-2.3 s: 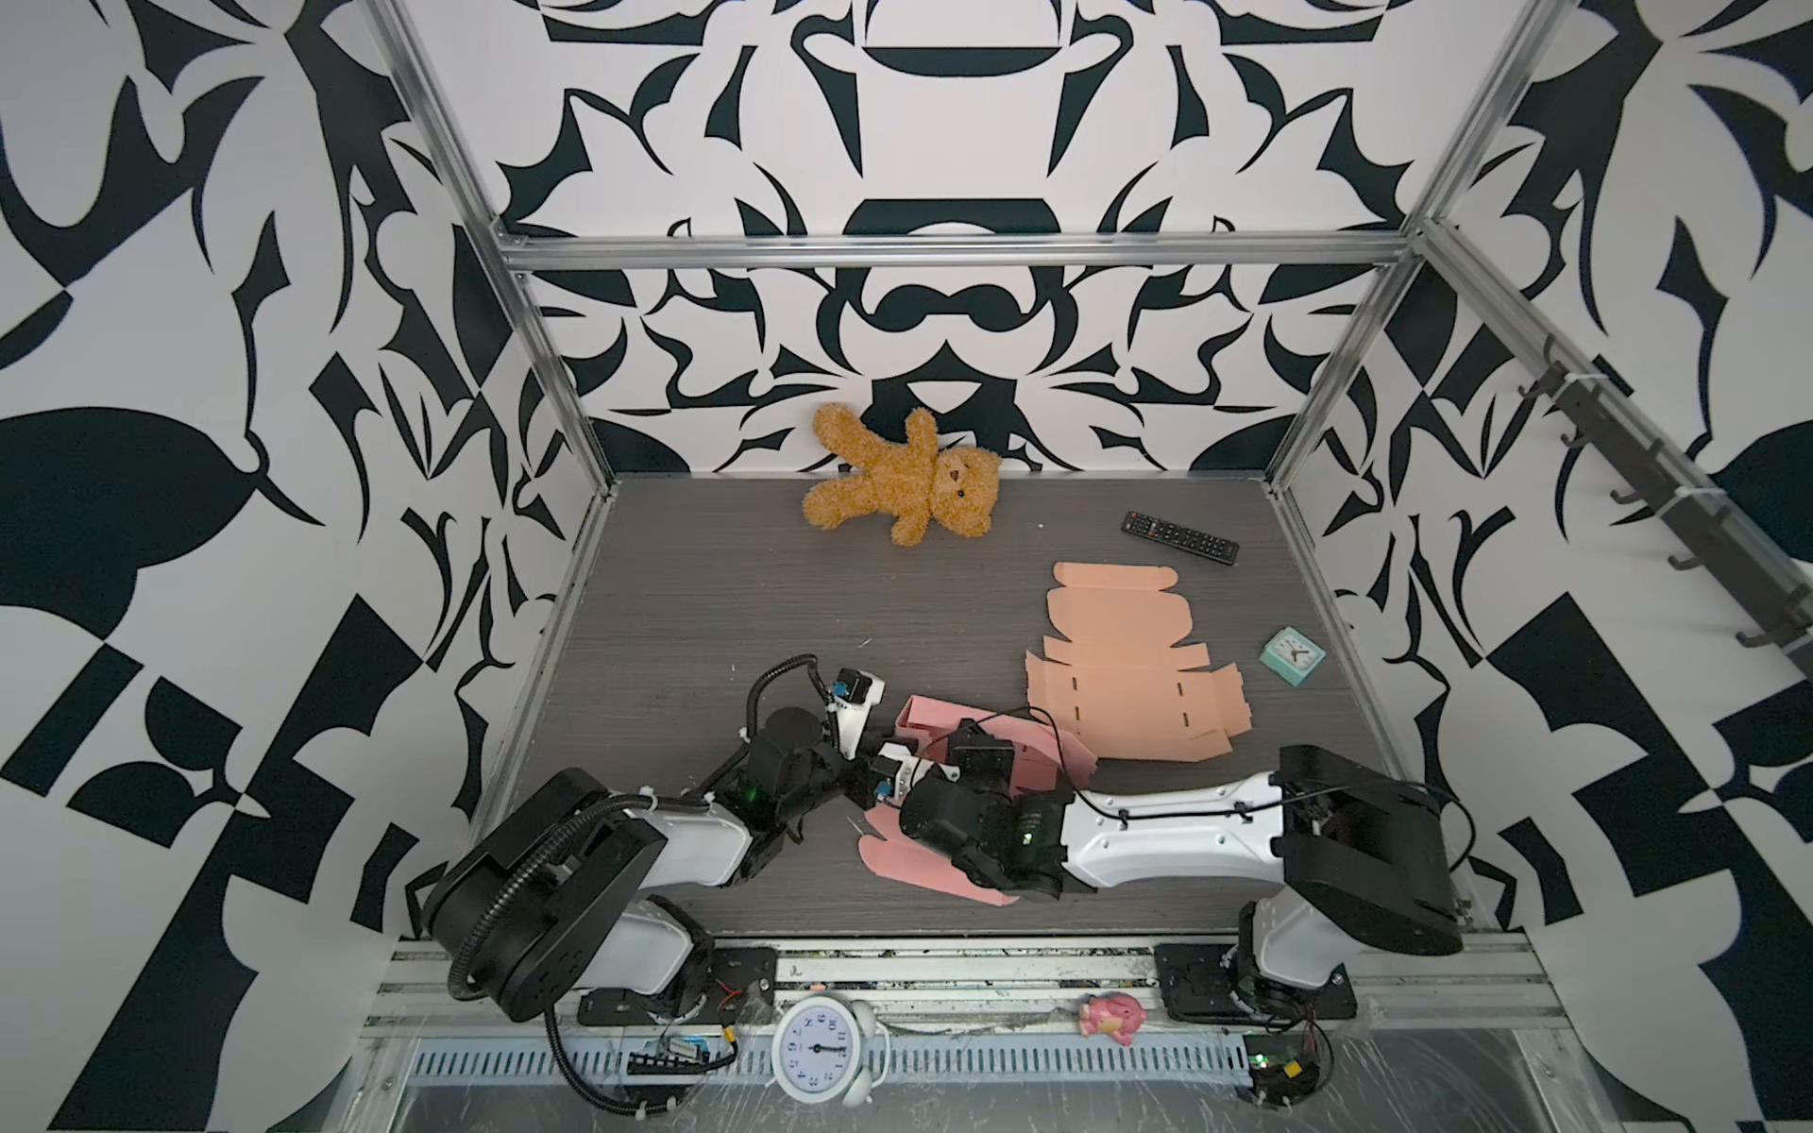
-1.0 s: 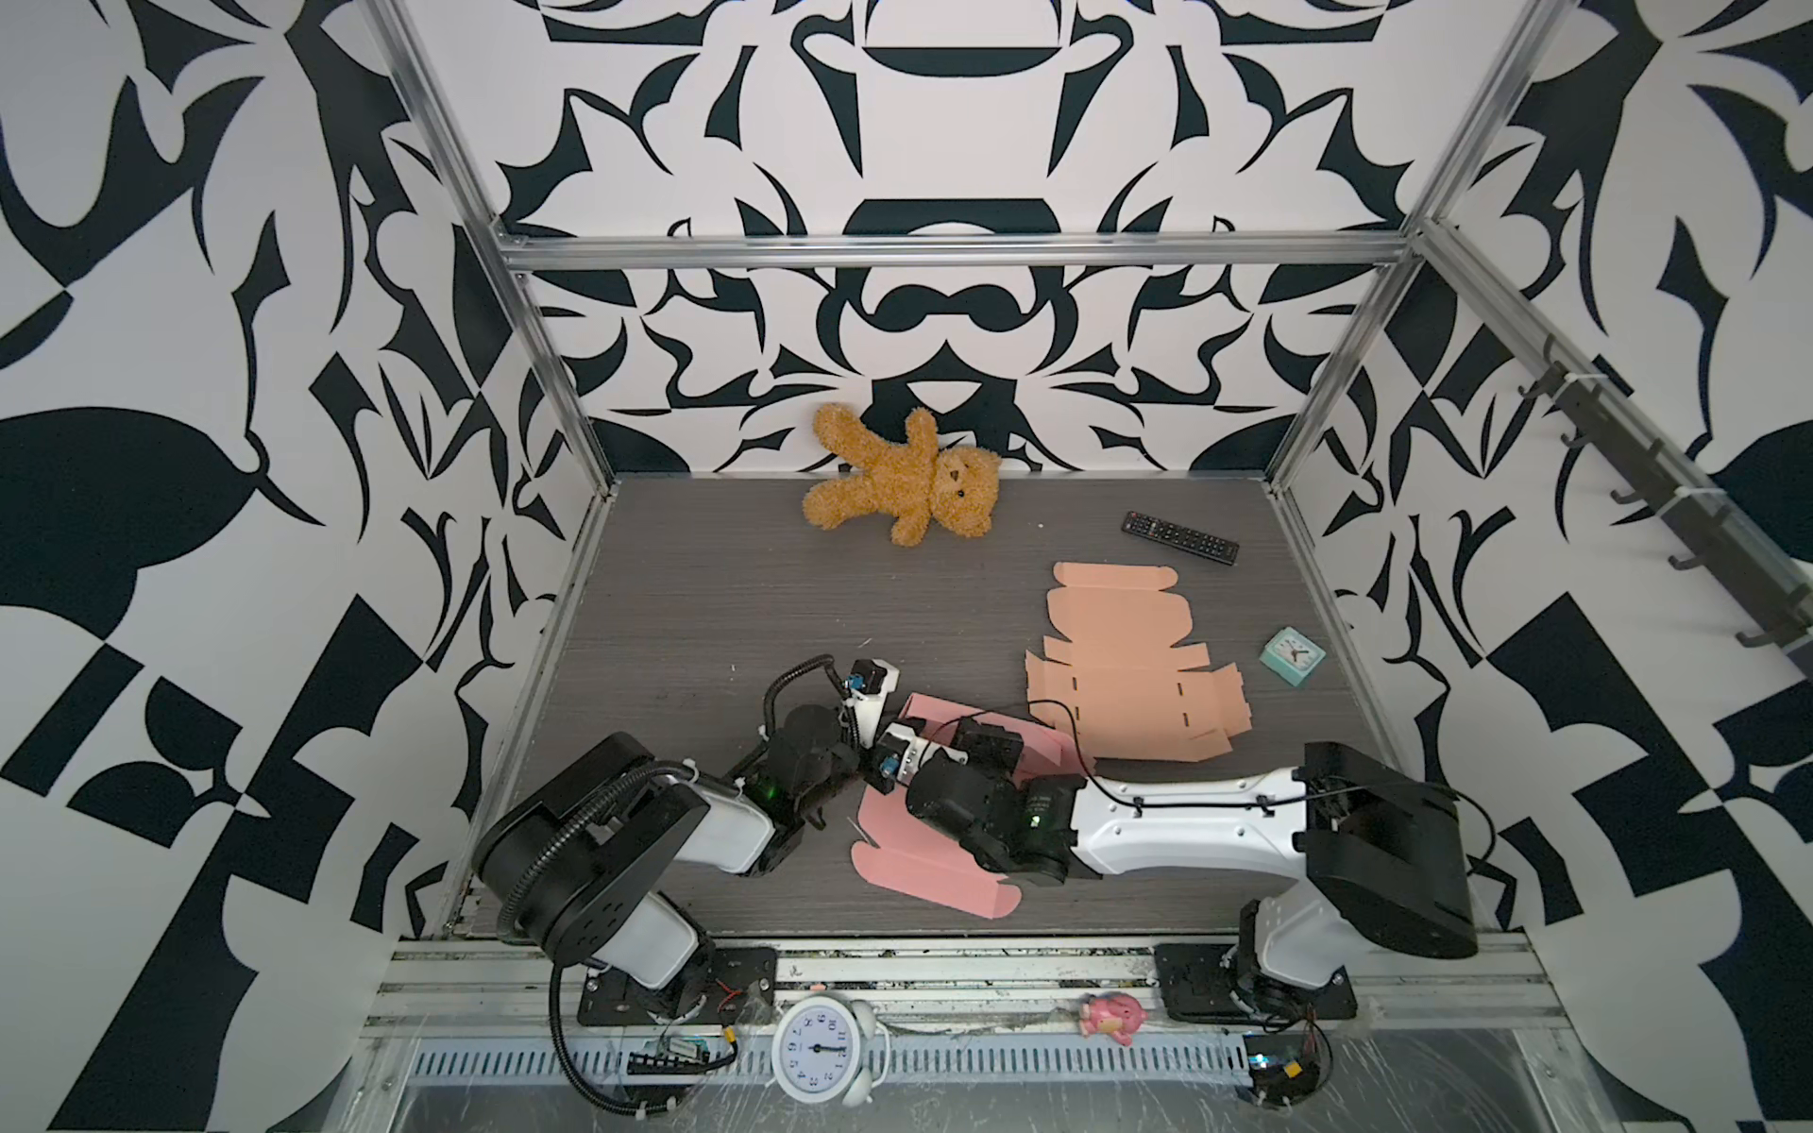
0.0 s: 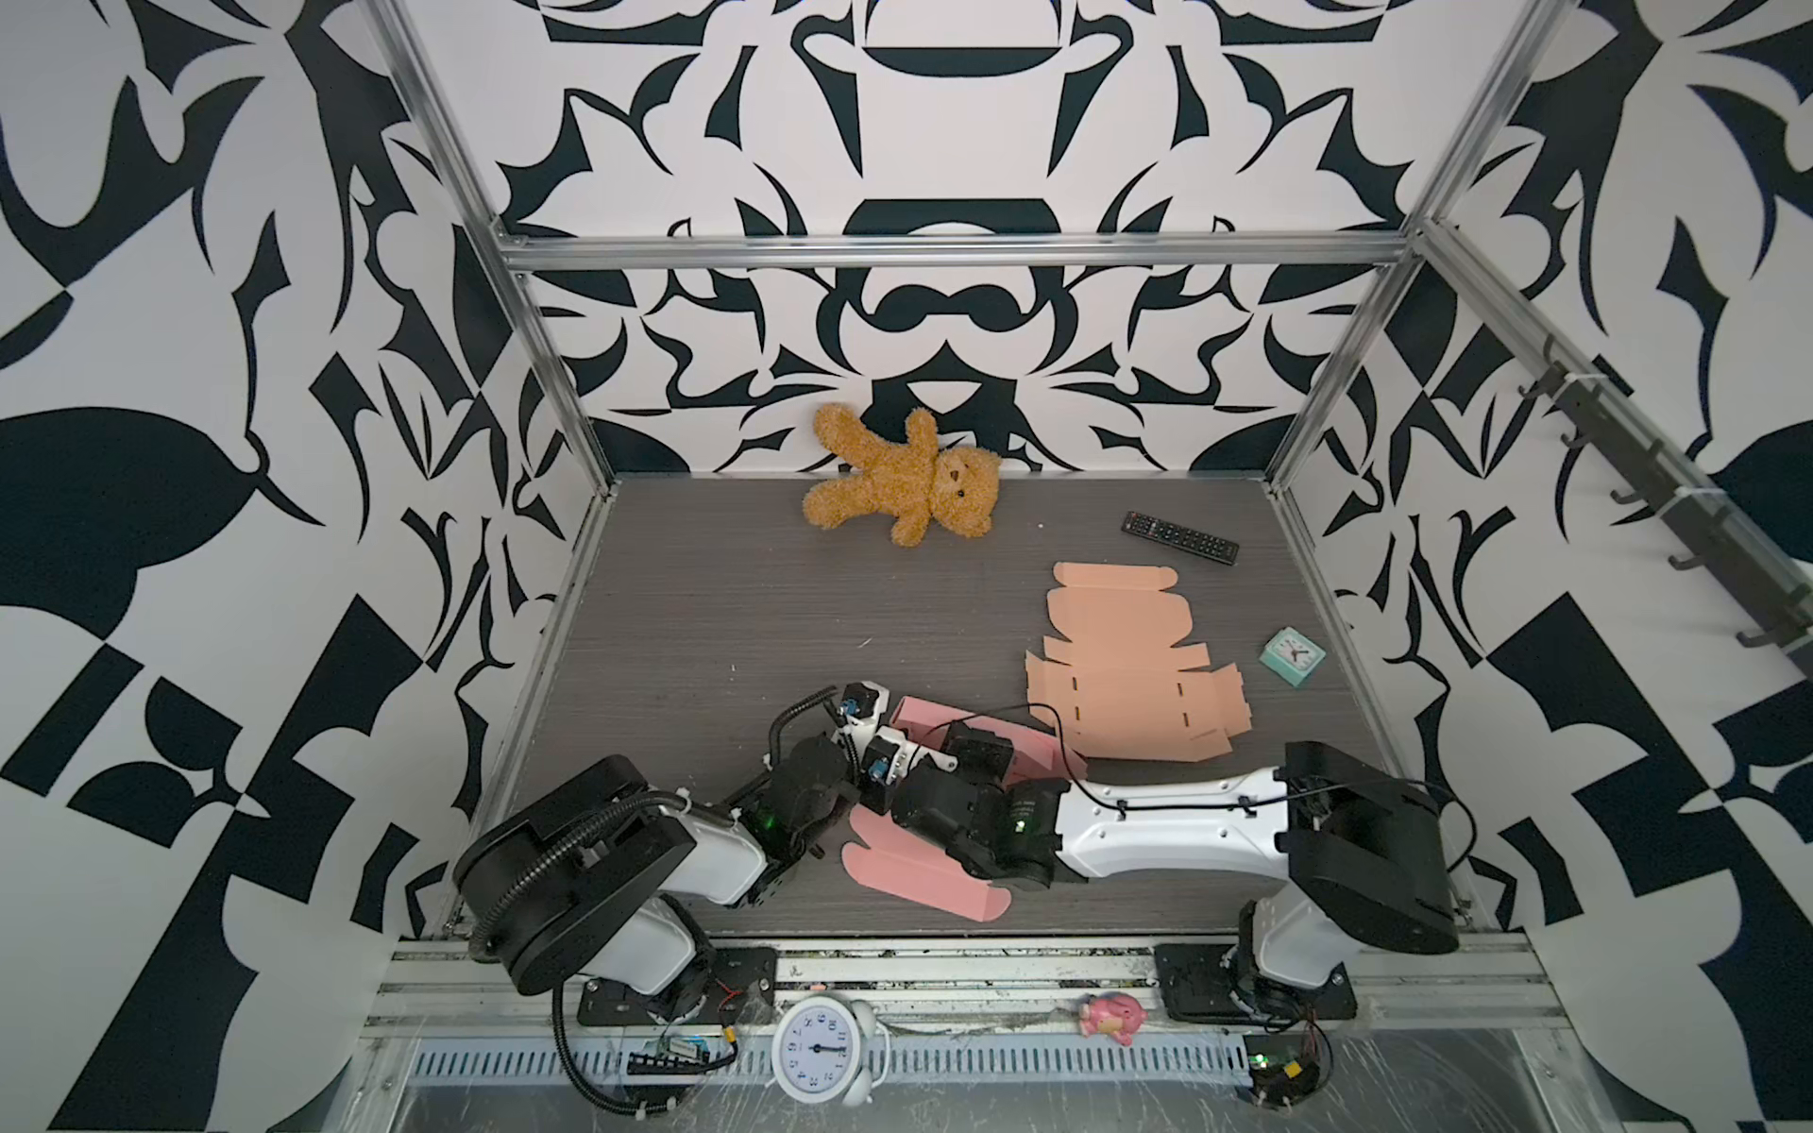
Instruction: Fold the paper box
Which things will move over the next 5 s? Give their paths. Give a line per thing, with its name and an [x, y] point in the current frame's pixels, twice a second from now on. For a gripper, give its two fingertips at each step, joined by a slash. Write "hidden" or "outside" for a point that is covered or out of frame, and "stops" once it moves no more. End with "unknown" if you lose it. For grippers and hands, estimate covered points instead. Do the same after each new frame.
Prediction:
robot's right gripper: [955, 727]/[955, 727] [933, 766]/[949, 734] [949, 723]/[983, 696] [929, 717]/[960, 704] [908, 710]/[933, 703] [910, 725]/[931, 723] [913, 725]/[932, 724] stops

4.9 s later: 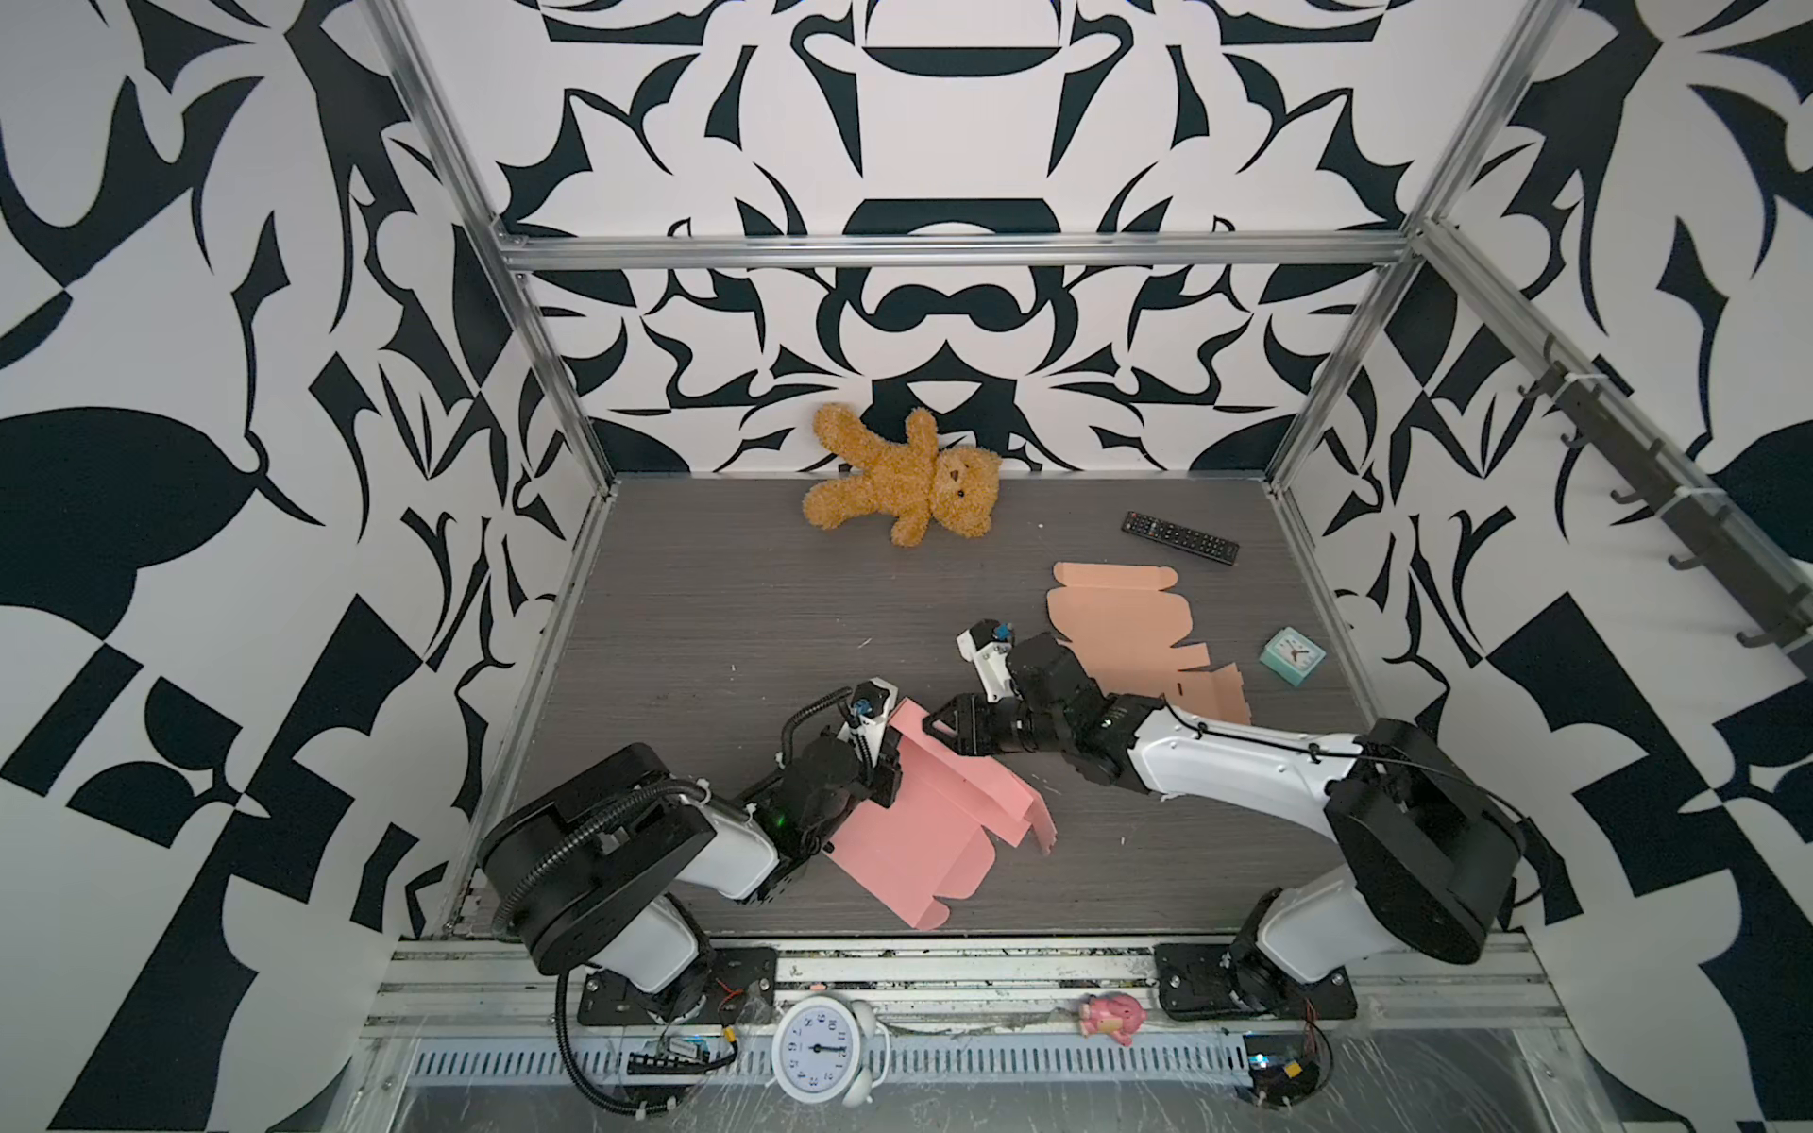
pink paper box: [938, 807] [941, 807] [946, 768] [940, 762] [935, 768] [924, 756] [915, 751] [906, 745] [910, 728] stops
robot's left gripper: [891, 716]/[903, 722] [897, 714]/[904, 717] [886, 679]/[894, 681] [866, 683]/[873, 684] [864, 692]/[870, 692] [857, 680]/[862, 680] [848, 677]/[853, 677] [830, 683]/[835, 682] [825, 670]/[830, 669] [833, 674]/[838, 673] [841, 675]/[845, 674]
robot's right gripper: [925, 726]/[942, 725] [928, 725]/[947, 723] [1006, 688]/[1035, 678] [1051, 687]/[1057, 684] [1016, 685]/[1020, 683] [986, 687]/[989, 685] [959, 676]/[962, 674] [975, 683]/[980, 681] [997, 717]/[997, 717] [992, 708]/[992, 708] [969, 687]/[969, 687]

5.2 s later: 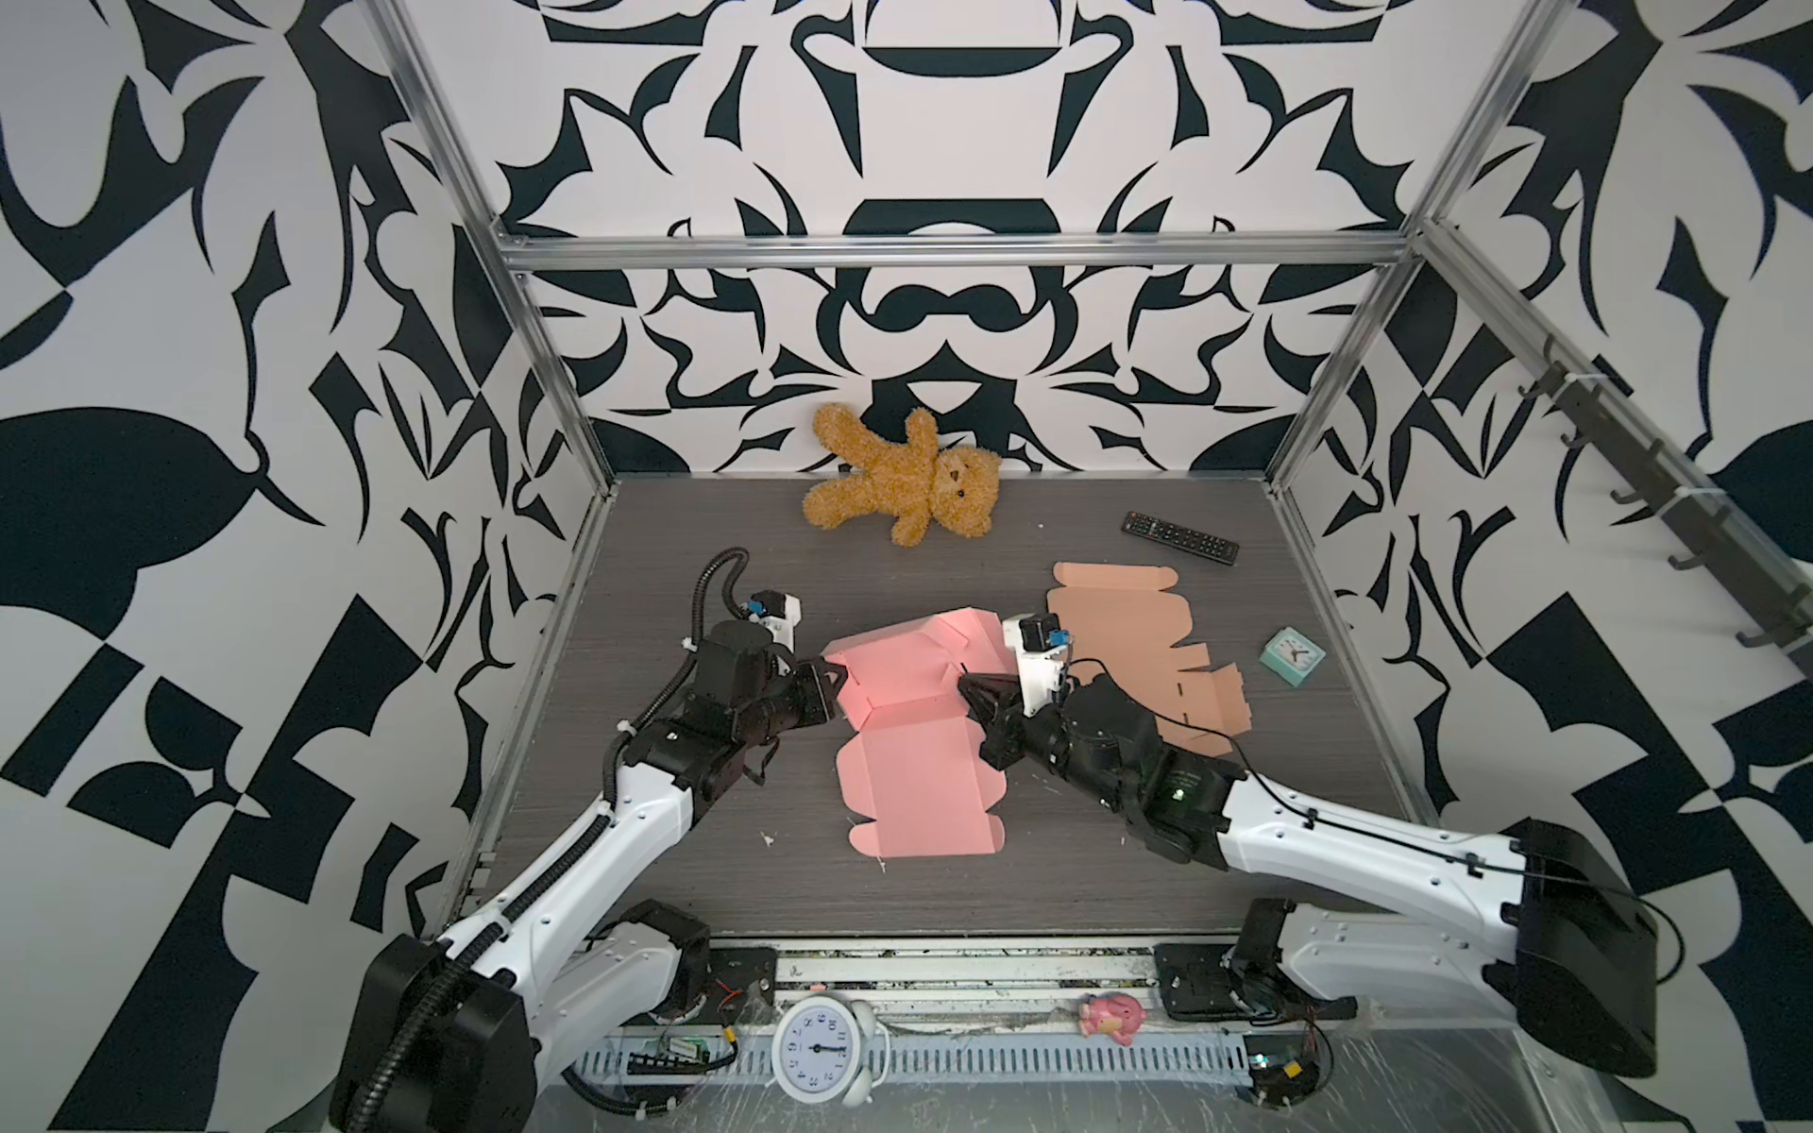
robot's right gripper: [960, 682]/[960, 682] [940, 671]/[945, 668] [969, 657]/[990, 639] [988, 645]/[1003, 630] [966, 664]/[973, 654] [947, 660]/[952, 654] [933, 662]/[940, 656] [920, 663]/[931, 655] [915, 652]/[929, 642] [911, 641]/[930, 627] [914, 630]/[928, 619]

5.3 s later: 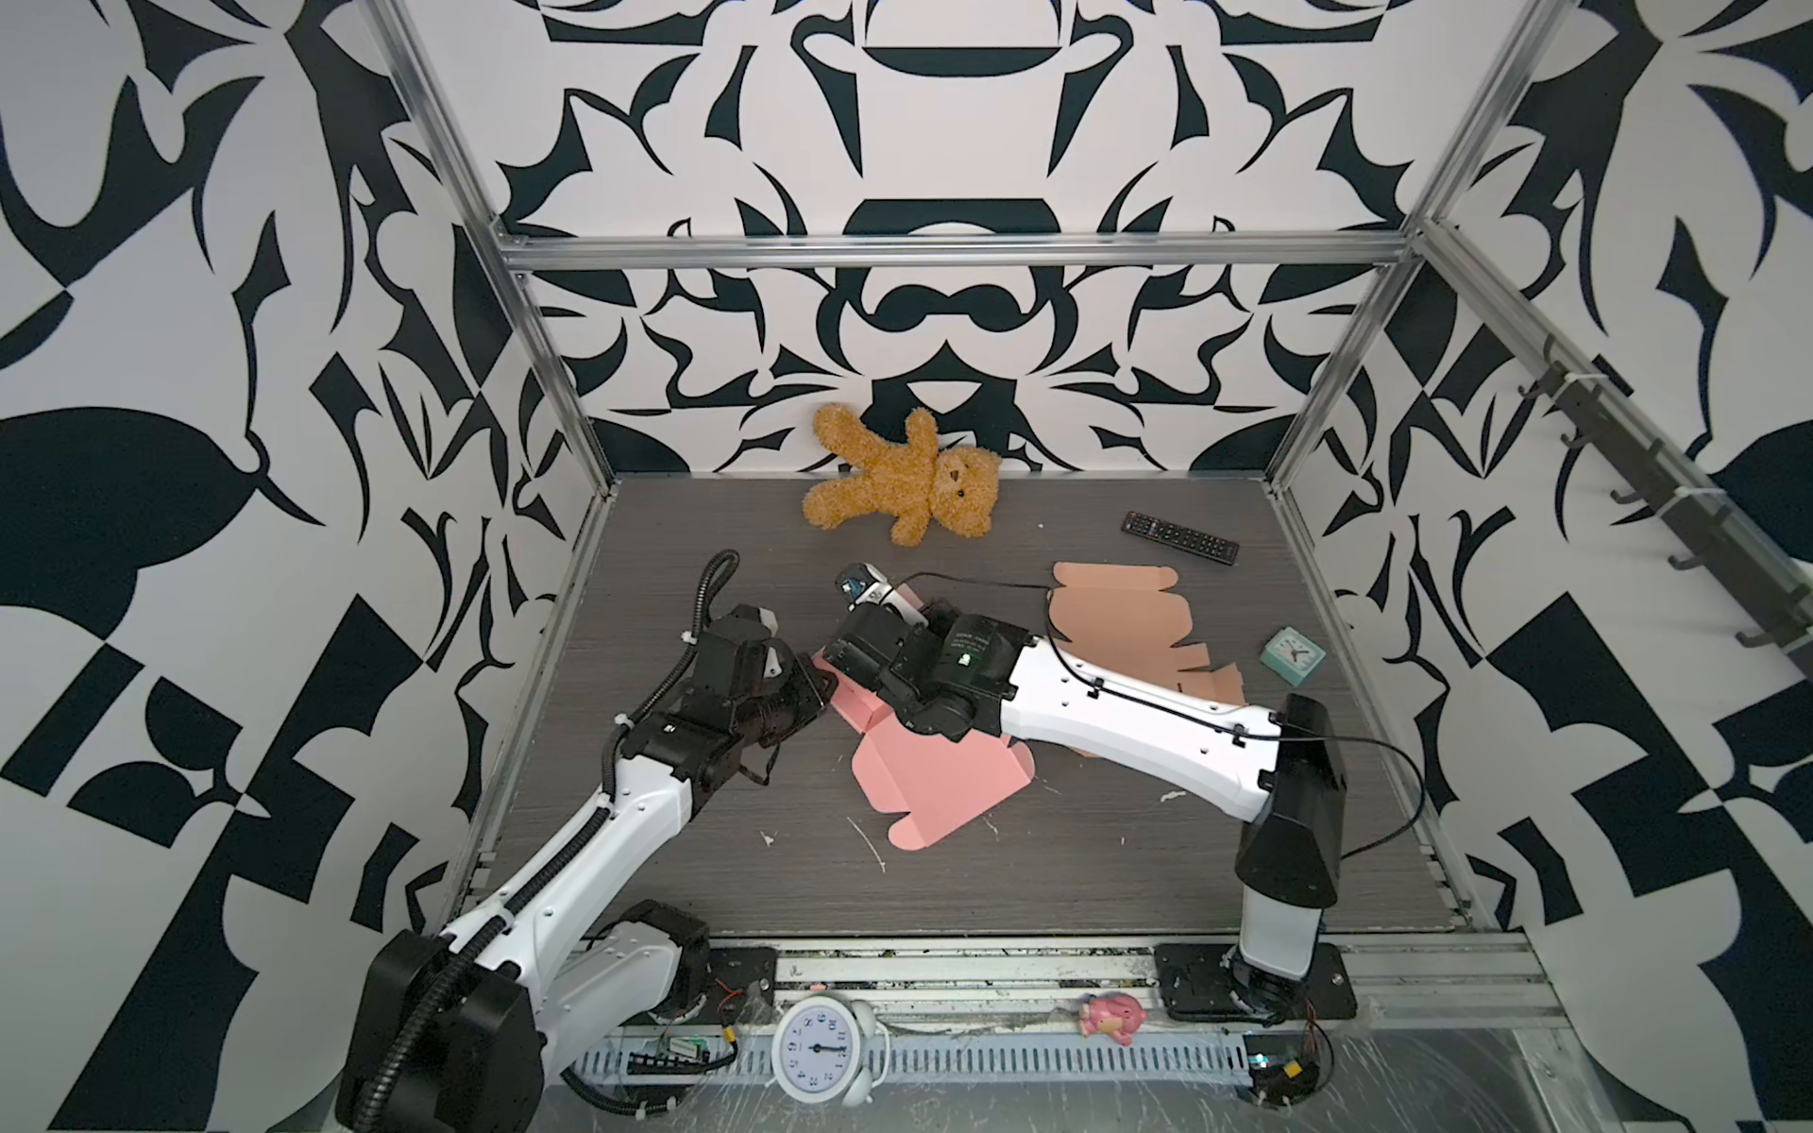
pink paper box: [921, 722] [921, 722] [921, 722] [918, 722] [918, 722] [915, 721] [905, 720] [901, 738] [902, 756] stops
robot's right gripper: [921, 626]/[930, 618] [921, 623]/[928, 615] [920, 612]/[922, 609] [913, 619]/[921, 610] [914, 618]/[921, 609] [909, 645]/[941, 613] [974, 646]/[1021, 628] [957, 648]/[999, 636] [947, 660]/[986, 648] stops

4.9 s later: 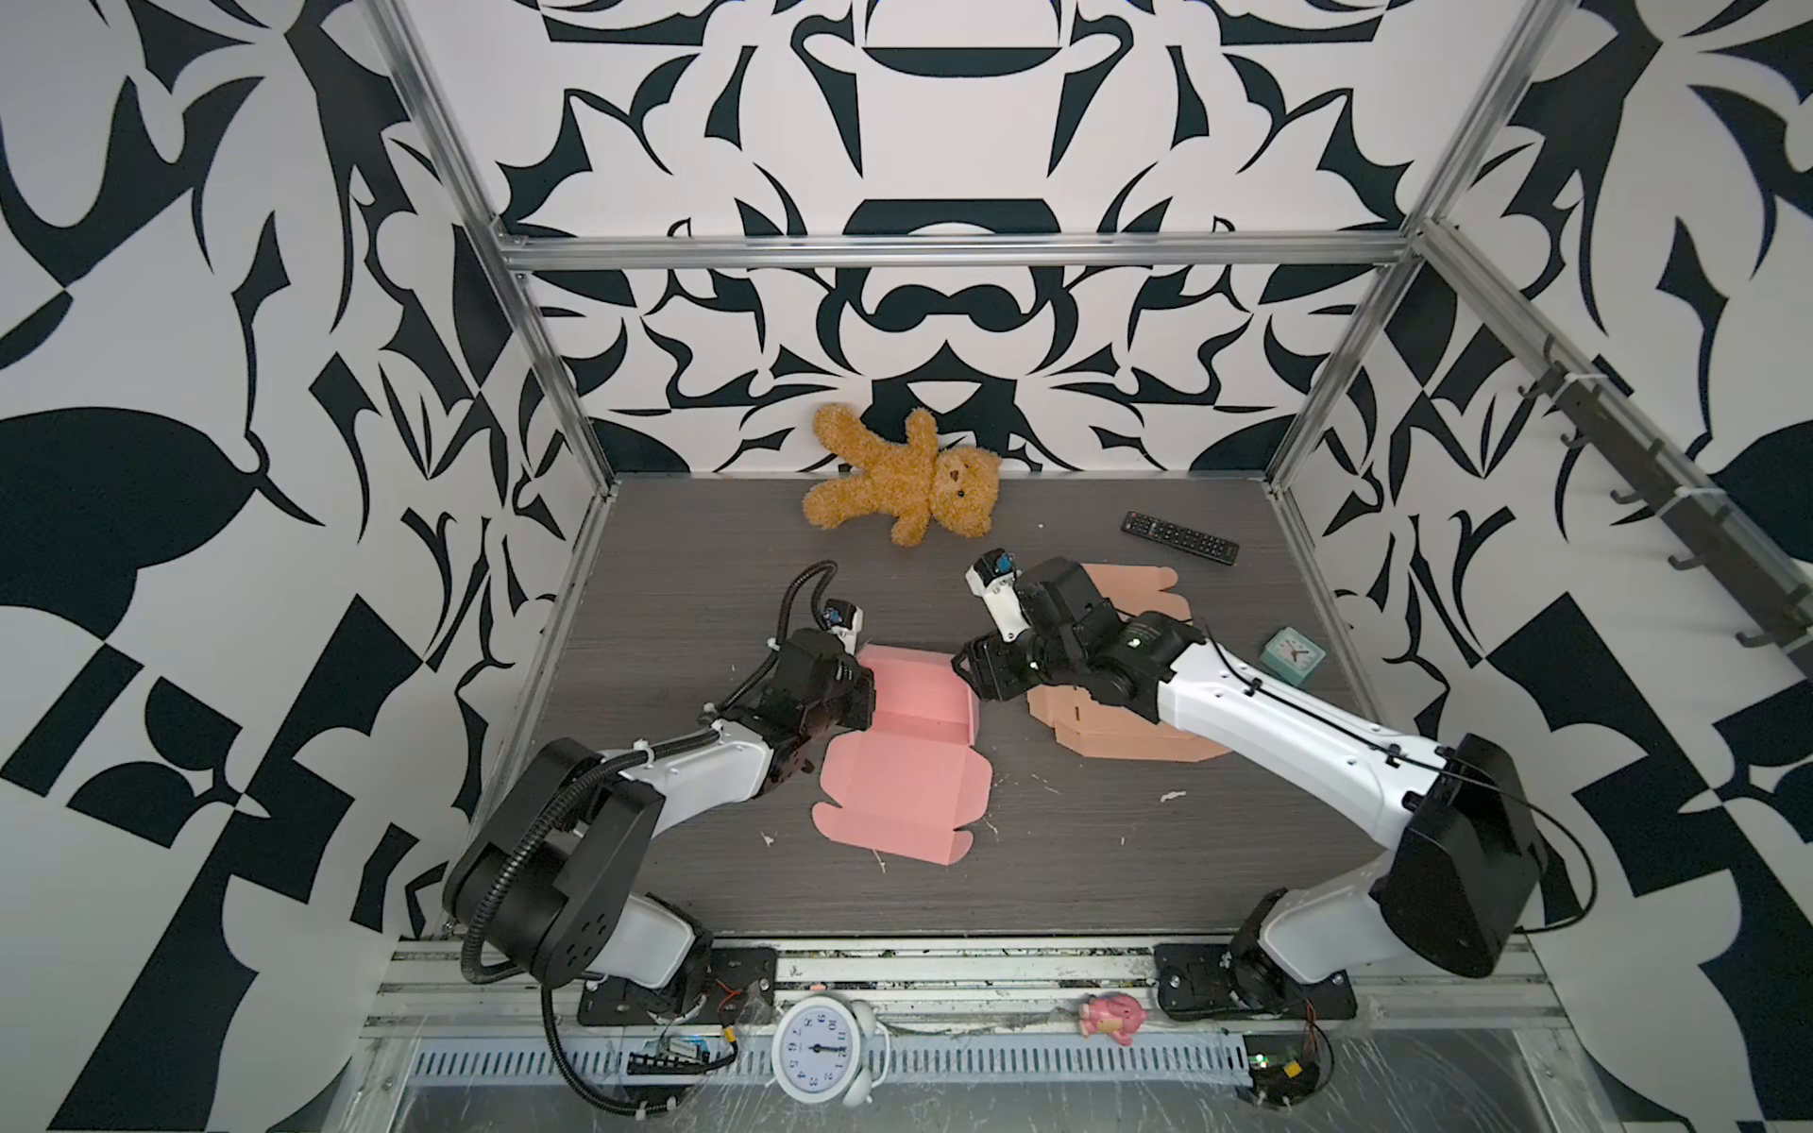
robot's left gripper: [862, 672]/[869, 674] [864, 676]/[873, 678] [860, 681]/[872, 683] [856, 679]/[877, 684] [851, 686]/[880, 692] [836, 695]/[872, 701] [829, 715]/[867, 718] [827, 707]/[871, 703] [816, 721]/[860, 709] [801, 725]/[843, 707] [797, 757]/[840, 730]
robot's right gripper: [954, 665]/[992, 647] [930, 650]/[966, 624] [912, 670]/[943, 639] [910, 685]/[938, 652] [904, 699]/[930, 662] [908, 703]/[932, 665] [913, 695]/[934, 664] [926, 672]/[947, 651] [935, 661]/[955, 645] [944, 668]/[962, 656] [964, 681]/[982, 671]

